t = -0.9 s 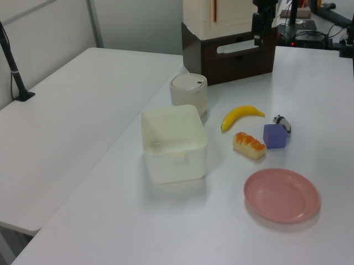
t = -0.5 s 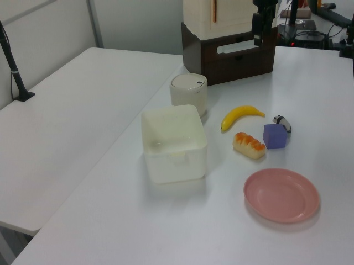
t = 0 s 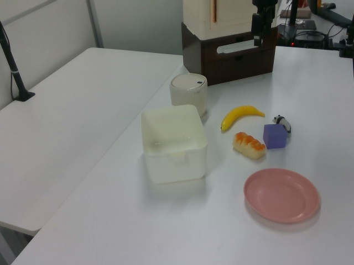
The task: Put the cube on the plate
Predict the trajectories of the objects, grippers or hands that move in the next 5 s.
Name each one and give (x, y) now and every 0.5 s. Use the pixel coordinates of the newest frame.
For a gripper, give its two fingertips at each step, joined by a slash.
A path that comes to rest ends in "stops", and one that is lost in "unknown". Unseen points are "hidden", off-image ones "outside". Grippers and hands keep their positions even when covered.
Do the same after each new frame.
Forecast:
gripper: (267, 35)/(258, 46) (266, 36)/(257, 47) (265, 37)/(257, 48) (263, 41)/(256, 53) (262, 58)/(259, 71) (264, 78)/(265, 91) (269, 97)/(275, 110) (271, 117)/(281, 130) (270, 124)/(280, 137) (274, 127)/(280, 135) (274, 123)/(281, 131)

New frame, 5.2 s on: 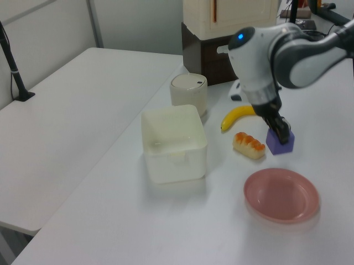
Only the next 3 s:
purple cube: (280, 141) (284, 170) (270, 187) stops
gripper: (276, 132)/(284, 142) (278, 158)/(290, 170) (265, 164)/(279, 183) (245, 134)/(252, 155) (242, 72)/(234, 86) (261, 38)/(251, 49) (272, 34)/(262, 46)

